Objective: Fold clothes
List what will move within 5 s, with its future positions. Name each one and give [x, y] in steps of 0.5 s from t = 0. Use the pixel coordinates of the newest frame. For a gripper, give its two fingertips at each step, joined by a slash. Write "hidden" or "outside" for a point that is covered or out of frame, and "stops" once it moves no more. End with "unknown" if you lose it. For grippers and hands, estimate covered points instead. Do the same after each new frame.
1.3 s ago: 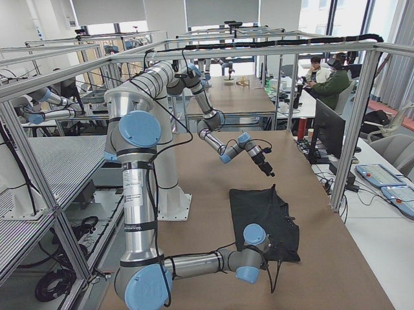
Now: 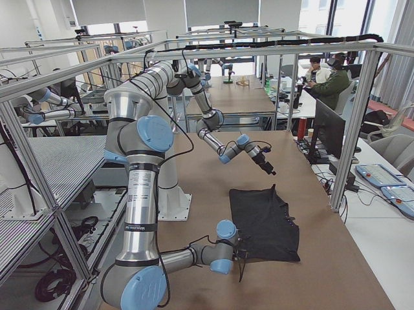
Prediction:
left gripper: [246, 258]/[246, 253] [248, 259]/[247, 254] [249, 259]/[248, 255] [250, 260]/[249, 255] [250, 260]/[249, 256] [247, 261]/[247, 257] [242, 263]/[242, 260] [241, 262]/[241, 260] [240, 261]/[240, 260] [235, 255]/[235, 253] [227, 244]/[227, 243]

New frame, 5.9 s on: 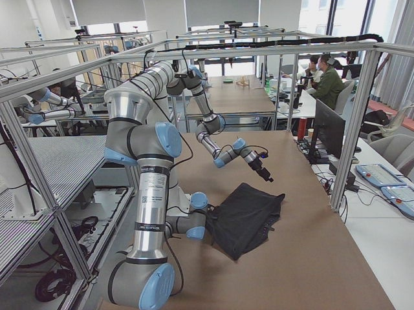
left gripper: [206, 225]/[206, 224] [202, 221]/[202, 218] [217, 224]/[217, 220] [232, 227]/[231, 222] [237, 227]/[236, 223] [239, 227]/[238, 223] [239, 228]/[239, 223] [240, 228]/[239, 223] [240, 229]/[240, 225] stops
right gripper: [267, 181]/[273, 181] [268, 180]/[274, 179] [263, 180]/[269, 180] [258, 180]/[263, 180] [251, 179]/[255, 179] [247, 180]/[251, 180] [245, 182]/[249, 182] [243, 183]/[246, 183] [246, 183]/[248, 182] [249, 181]/[252, 181] [253, 180]/[255, 180]

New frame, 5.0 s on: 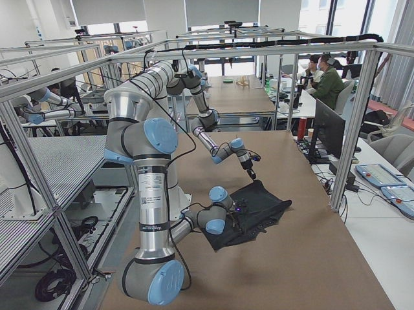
black garment: [243, 216] [252, 213] [259, 212] [261, 212] stops
left gripper: [241, 232]/[241, 227] [240, 232]/[240, 228] [240, 232]/[239, 227] [241, 230]/[241, 225] [243, 228]/[242, 223] [253, 225]/[253, 221] [264, 222]/[265, 218] [274, 220]/[276, 216] [274, 223]/[276, 219] [274, 225]/[276, 222] [275, 227]/[276, 225]
right gripper: [254, 180]/[256, 180] [271, 183]/[273, 183] [285, 185]/[287, 185] [289, 185]/[292, 185] [293, 185]/[297, 185] [294, 182]/[298, 182] [295, 179]/[298, 178] stops

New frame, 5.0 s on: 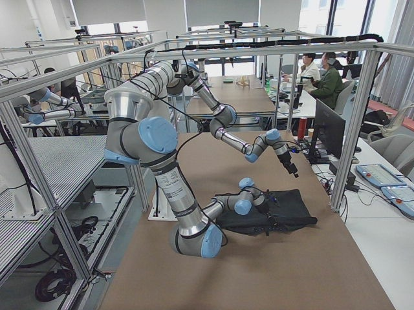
left gripper: [275, 227]/[276, 225] [273, 224]/[275, 222] [276, 225]/[278, 223] [280, 226]/[282, 224] [284, 228]/[285, 225] [285, 231]/[287, 227] [287, 232]/[289, 228] [291, 236]/[293, 232] [294, 240]/[298, 236] [282, 235]/[285, 232] [268, 229]/[271, 227]

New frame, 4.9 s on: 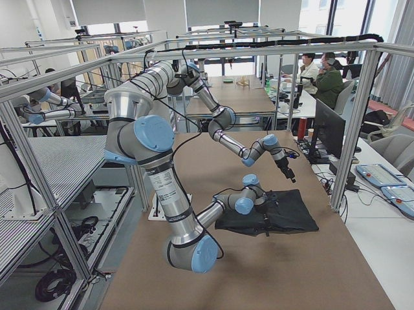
left gripper: [268, 229]/[272, 227] [266, 230]/[270, 228] [264, 231]/[267, 228] [263, 234]/[266, 233] [262, 237]/[265, 236] [260, 237]/[262, 235] [257, 231]/[259, 228] [254, 226]/[256, 222] [254, 234]/[257, 230] [252, 238]/[254, 235] [243, 235]/[245, 231]

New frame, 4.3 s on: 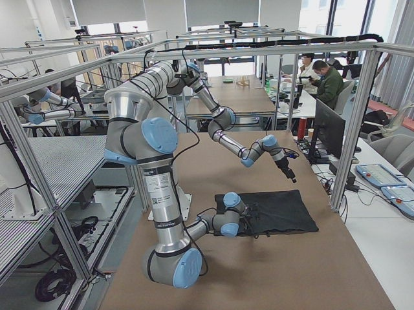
left gripper: [255, 239]/[257, 236] [246, 236]/[248, 232] [238, 234]/[239, 229] [230, 233]/[231, 229] [222, 234]/[224, 231] [222, 231]/[223, 229] [225, 226]/[225, 225] [225, 223]/[226, 221] [227, 221]/[227, 219] stops
right gripper: [292, 182]/[296, 181] [292, 182]/[297, 181] [292, 182]/[297, 181] [293, 181]/[297, 181] [293, 181]/[297, 181] [293, 181]/[297, 181] [292, 181]/[297, 181] [293, 181]/[297, 181] [281, 181]/[286, 181] [260, 181]/[266, 181] [239, 181]/[245, 181]

